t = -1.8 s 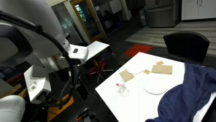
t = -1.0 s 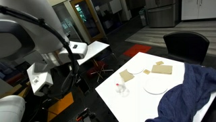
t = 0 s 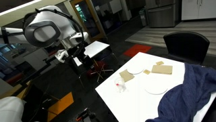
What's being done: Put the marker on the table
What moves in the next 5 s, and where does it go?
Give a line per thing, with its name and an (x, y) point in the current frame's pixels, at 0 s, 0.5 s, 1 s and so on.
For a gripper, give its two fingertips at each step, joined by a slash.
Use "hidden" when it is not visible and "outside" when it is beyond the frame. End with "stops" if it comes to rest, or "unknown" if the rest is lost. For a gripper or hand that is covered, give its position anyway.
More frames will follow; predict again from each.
gripper: (94, 70)/(88, 66) (99, 68)/(93, 65) (107, 72)/(100, 69) (112, 77)/(106, 74) (114, 80)/(107, 77) (114, 80)/(108, 78) (116, 81)/(111, 79) (117, 82)/(113, 80) (119, 82)/(116, 81) (121, 84)/(118, 82) (122, 85)/(118, 83)

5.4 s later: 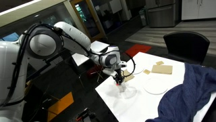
white marker with red cap: (121, 87) (120, 83) (119, 79) (118, 74) (123, 77) (129, 83) (133, 90) (136, 95) (138, 99) (139, 101) (138, 103)
gripper: (121, 85)/(118, 84) (120, 83)/(118, 82) (117, 77)/(115, 76) (114, 72)/(113, 72) (119, 76)/(118, 74) (125, 81)/(125, 79) (127, 88)/(128, 86) (130, 94)/(130, 92) (133, 98)/(133, 96) (135, 99)/(135, 97) (134, 98)/(134, 91)

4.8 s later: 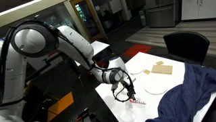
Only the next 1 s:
gripper: (135, 99)/(135, 94) (133, 94)/(133, 86) (129, 88)/(129, 80)

